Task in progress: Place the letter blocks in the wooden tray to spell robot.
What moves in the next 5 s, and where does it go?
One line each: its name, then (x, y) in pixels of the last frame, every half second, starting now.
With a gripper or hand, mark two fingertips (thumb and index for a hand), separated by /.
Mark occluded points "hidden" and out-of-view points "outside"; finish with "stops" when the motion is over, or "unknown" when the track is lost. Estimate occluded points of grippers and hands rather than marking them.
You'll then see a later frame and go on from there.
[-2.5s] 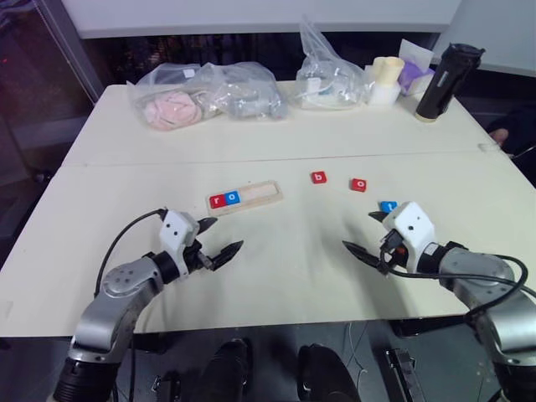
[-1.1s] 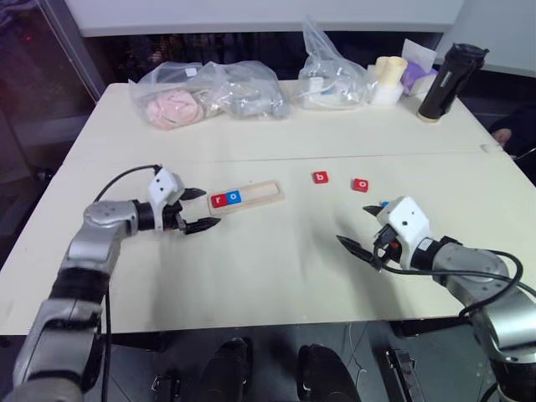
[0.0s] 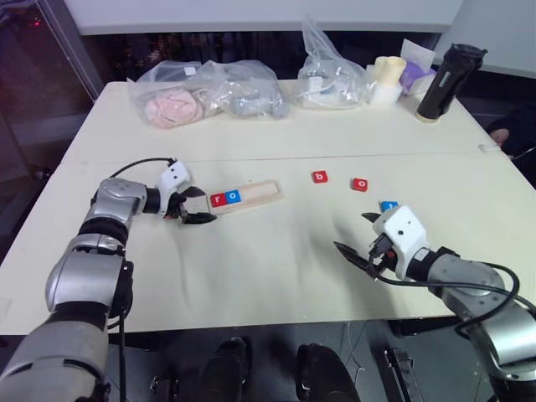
wooden tray: (245, 198) (248, 197) (251, 197) (263, 206) (286, 223) (304, 237) (315, 245) (315, 246) (310, 246) (305, 245) (302, 245)
red letter r block: (218, 200) (221, 199) (224, 199) (235, 207) (256, 219) (274, 233) (284, 243) (284, 246) (279, 246) (274, 246) (271, 245)
blue letter o block: (233, 197) (236, 196) (239, 196) (250, 205) (272, 220) (290, 234) (302, 242) (302, 244) (297, 244) (291, 245) (289, 243)
left gripper: (206, 193)/(217, 217) (212, 192)/(222, 217) (218, 191)/(229, 216) (230, 198)/(238, 223) (254, 208)/(258, 236) (272, 222)/(275, 251) (280, 231)/(288, 260) (276, 231)/(286, 262) (262, 227)/(273, 258) (248, 223)/(260, 255) (243, 228)/(261, 258)
right gripper: (361, 214)/(333, 242) (363, 219)/(334, 246) (365, 222)/(336, 249) (367, 218)/(337, 245) (364, 215)/(335, 242) (363, 215)/(333, 241) (363, 217)/(333, 242) (357, 209)/(328, 232) (343, 188)/(316, 205) (328, 168)/(303, 178) (318, 173)/(296, 178)
bystander's hand: (491, 134)/(498, 147) (494, 136)/(501, 149) (498, 139)/(504, 151) (498, 140)/(505, 151) (494, 133)/(490, 133) (485, 118)/(477, 114) (483, 114)/(474, 109) outside outside (518, 124)/(523, 135) (518, 163)/(519, 174)

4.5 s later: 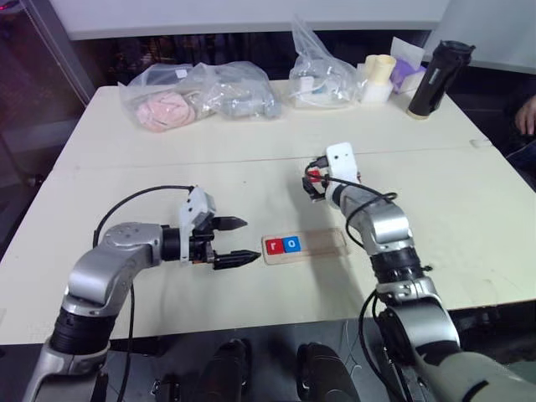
red letter b block: (314, 176) (310, 176) (327, 181) (375, 227) (365, 240) (363, 243) (365, 243) (358, 236) (344, 223) (314, 236) (311, 240)
left gripper: (248, 223)/(260, 255) (243, 228)/(261, 258) (245, 230)/(263, 260) (250, 229)/(265, 260) (246, 229)/(260, 260) (253, 228)/(266, 260) (256, 229)/(269, 262) (259, 228)/(274, 261) (263, 226)/(277, 260) (265, 225)/(280, 258) (266, 226)/(281, 258)
right gripper: (328, 168)/(303, 178) (318, 173)/(296, 178) (333, 178)/(318, 184) (383, 222)/(366, 229) (377, 228)/(348, 236) (369, 227)/(348, 252) (365, 229)/(354, 260) (357, 224)/(351, 251) (343, 213)/(342, 233) (313, 226)/(313, 244) (309, 230)/(311, 248)
bystander's hand: (518, 124)/(523, 135) (518, 163)/(519, 174) outside outside outside outside outside outside outside outside outside

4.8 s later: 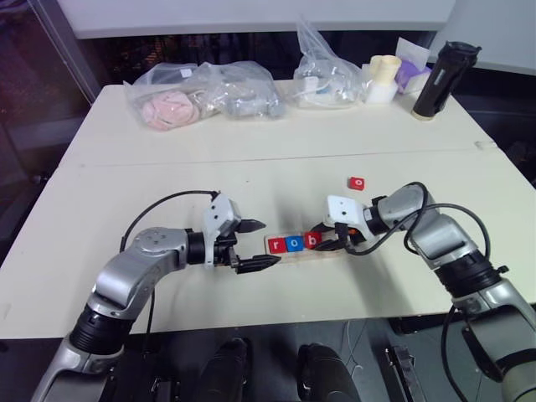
red letter o block: (357, 183) (357, 183) (357, 183) (357, 183) (356, 183) (354, 183) (351, 182) (350, 183) (364, 208) (378, 247) (376, 255)
right gripper: (311, 229)/(312, 248) (307, 230)/(309, 249) (306, 226)/(309, 256) (308, 214)/(311, 248) (343, 187)/(333, 208) (366, 175)/(346, 183) (360, 177)/(342, 182) (357, 179)/(340, 183) (371, 204)/(354, 210) (386, 240)/(365, 246) (381, 237)/(358, 257)

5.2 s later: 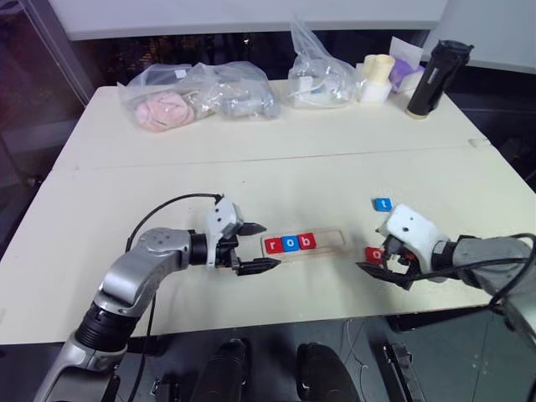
red letter o block: (374, 255) (374, 255) (378, 253) (357, 247) (332, 239) (330, 241) (329, 242) stops
right gripper: (375, 230)/(355, 263) (379, 240)/(374, 274) (376, 245)/(374, 262) (355, 237)/(353, 255) (329, 229)/(329, 247) (323, 224)/(325, 254) (328, 218)/(331, 253) (327, 211)/(332, 247) (338, 205)/(338, 240) (339, 204)/(338, 239) (361, 201)/(349, 224)

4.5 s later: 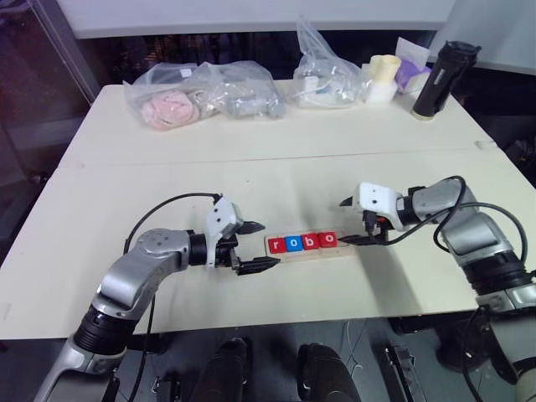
blue letter t block: hidden hidden hidden (388, 206) (388, 204) (380, 238) (374, 247) (373, 246) (374, 247) (374, 246) (353, 229)
right gripper: (339, 204)/(338, 239) (361, 201)/(349, 224) (382, 197)/(360, 210) (399, 197)/(370, 202) (397, 200)/(377, 203) (389, 234)/(371, 237) (381, 237)/(362, 246) (374, 227)/(356, 243) (374, 228)/(362, 258) (375, 231)/(371, 257) (353, 220)/(351, 240)
bystander's hand: outside outside outside outside outside (528, 118)/(518, 138) (519, 117)/(512, 135) (517, 114)/(510, 132) stops

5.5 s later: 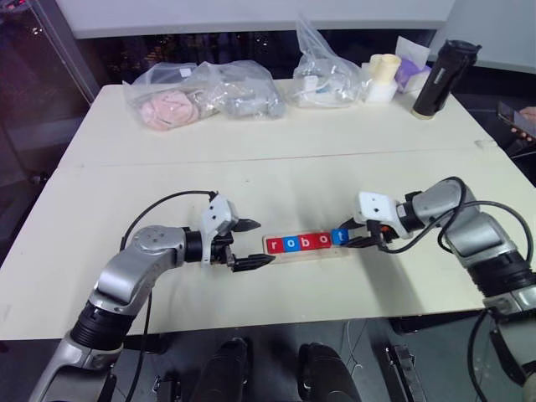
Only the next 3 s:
right gripper: (339, 227)/(340, 245) (340, 227)/(341, 245) (337, 220)/(343, 255) (343, 180)/(338, 214) (343, 185)/(338, 219) (343, 191)/(337, 224) (343, 192)/(337, 225)

